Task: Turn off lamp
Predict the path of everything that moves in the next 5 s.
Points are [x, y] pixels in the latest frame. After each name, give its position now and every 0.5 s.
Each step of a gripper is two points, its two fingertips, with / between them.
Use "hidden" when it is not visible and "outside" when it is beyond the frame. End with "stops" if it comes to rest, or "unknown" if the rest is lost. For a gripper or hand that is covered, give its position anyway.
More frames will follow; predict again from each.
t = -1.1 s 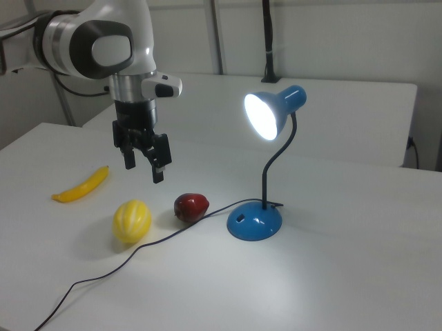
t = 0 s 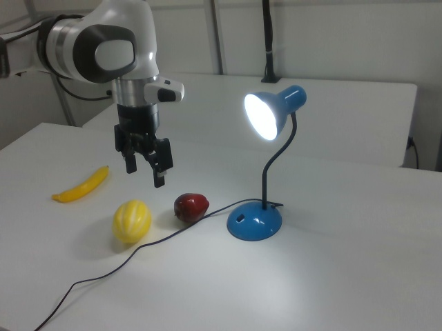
gripper: [168, 186]/[143, 174] [189, 189]/[167, 178] [207, 190]/[206, 190] [229, 210]/[229, 210] [237, 217]/[237, 217] [240, 218]/[240, 218] [248, 217]/[248, 217] [248, 219]/[248, 219] [247, 221]/[247, 221] [246, 222]/[246, 222] [230, 219]/[229, 219]

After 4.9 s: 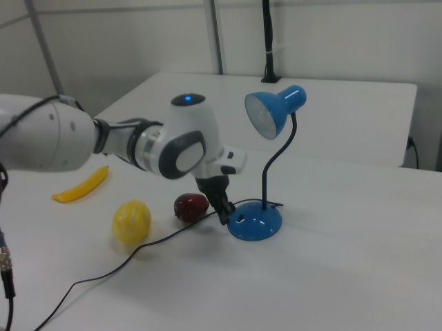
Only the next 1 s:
gripper: [238, 225]/[238, 225] [187, 189]/[185, 188] [163, 182]/[142, 173]

